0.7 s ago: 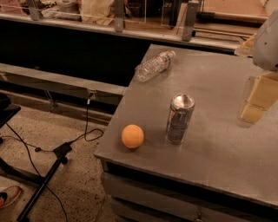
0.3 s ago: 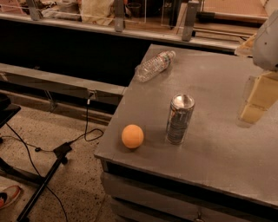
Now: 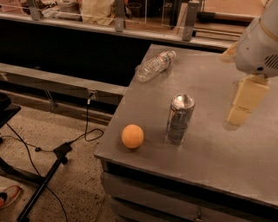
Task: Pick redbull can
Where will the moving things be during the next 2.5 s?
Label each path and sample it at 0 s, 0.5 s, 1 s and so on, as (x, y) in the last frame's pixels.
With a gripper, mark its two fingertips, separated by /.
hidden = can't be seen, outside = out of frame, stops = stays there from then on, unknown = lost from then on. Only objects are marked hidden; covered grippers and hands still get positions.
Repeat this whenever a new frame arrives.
robot gripper: (231, 127)/(220, 59) (209, 133)/(192, 67) (199, 135)/(179, 70) (186, 124)/(177, 87) (182, 118)/(176, 93) (182, 117)/(176, 93)

